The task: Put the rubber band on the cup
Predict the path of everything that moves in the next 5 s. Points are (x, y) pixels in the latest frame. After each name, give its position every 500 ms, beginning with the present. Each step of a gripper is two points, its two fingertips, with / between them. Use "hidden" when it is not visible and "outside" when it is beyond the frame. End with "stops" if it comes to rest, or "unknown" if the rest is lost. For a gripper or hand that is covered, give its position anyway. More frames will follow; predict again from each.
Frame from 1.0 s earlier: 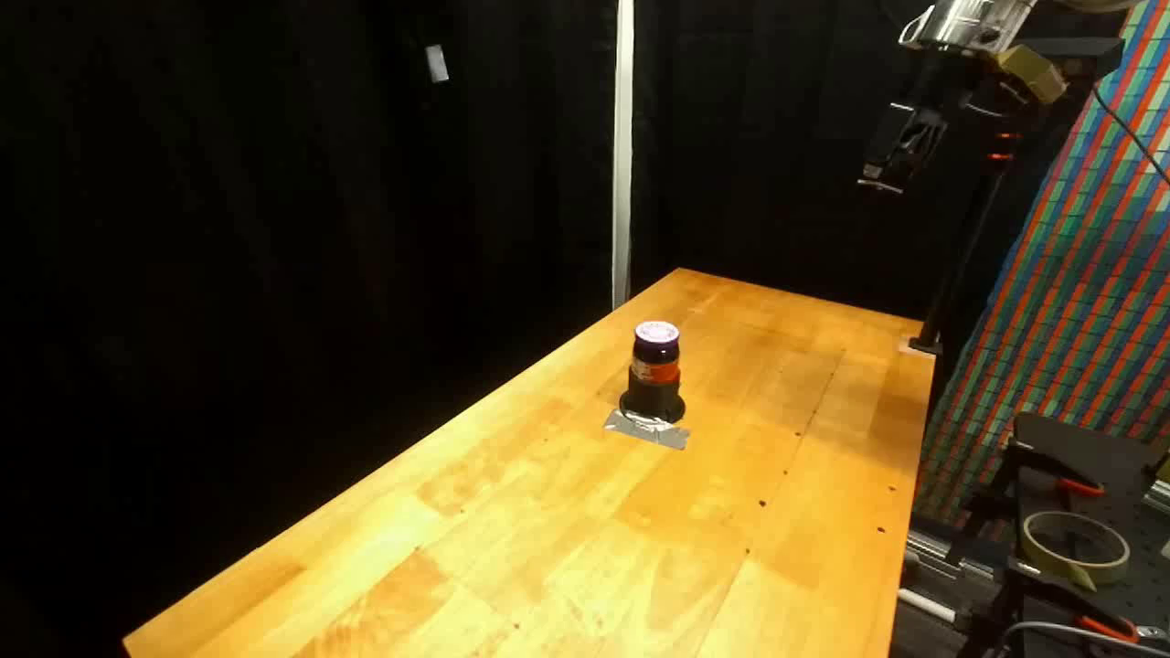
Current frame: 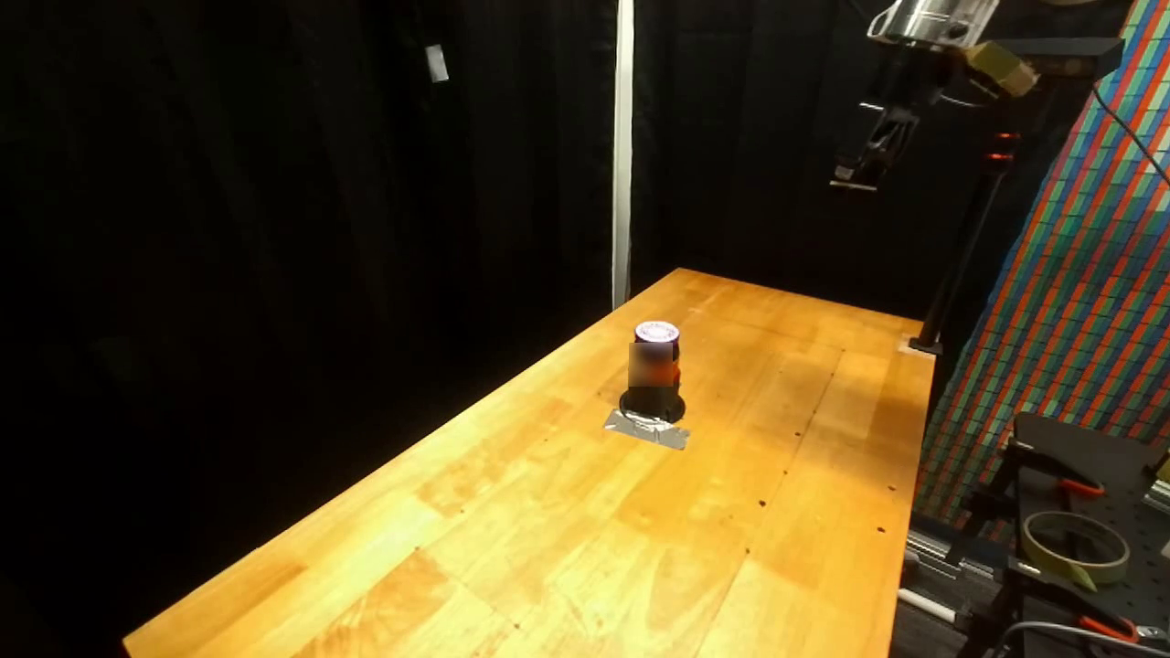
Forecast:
rubber band: (852, 185) (749, 223) (654, 263) (636, 307) (644, 325) (654, 334) (662, 336) (667, 342) stops
gripper: (859, 195)/(834, 198) (748, 203)/(711, 222) (673, 259)/(633, 280) (651, 305)/(612, 323) (664, 321)/(628, 342) (670, 329)/(635, 351) (684, 333)/(648, 353) (698, 344)/(663, 362) (702, 351)/(670, 365) (693, 364)/(682, 368) (684, 353)/(681, 354)

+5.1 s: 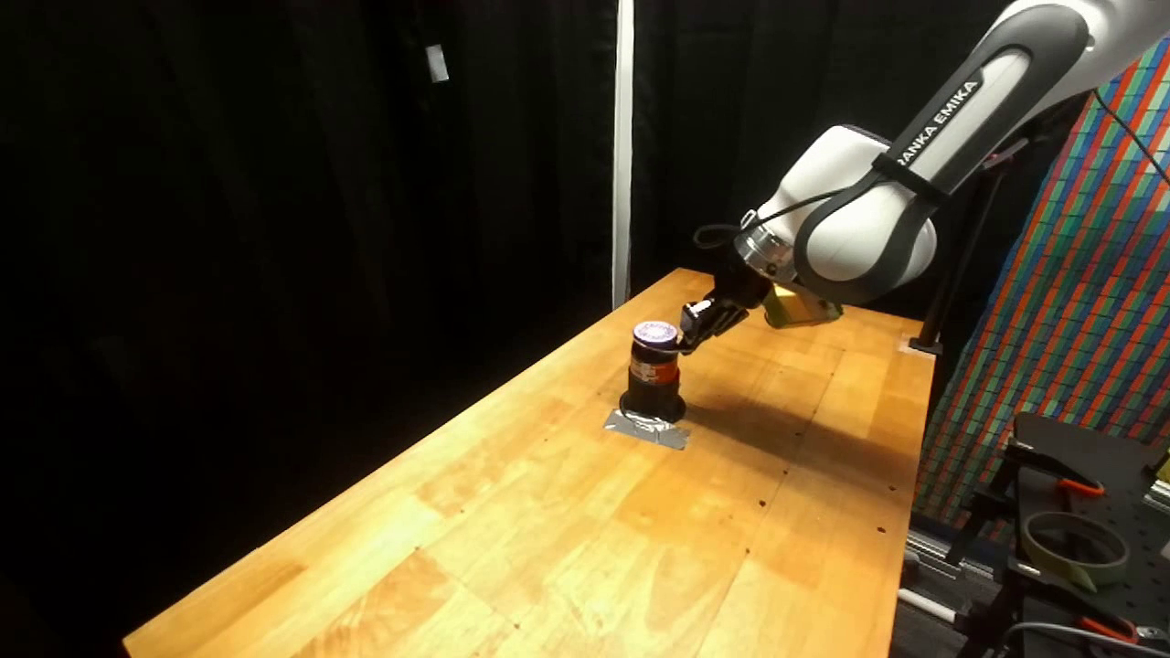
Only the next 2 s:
gripper: (683, 351)/(679, 352) (682, 343)/(679, 343) (690, 341)/(687, 341) (697, 338)/(695, 338) (706, 321)/(705, 321)

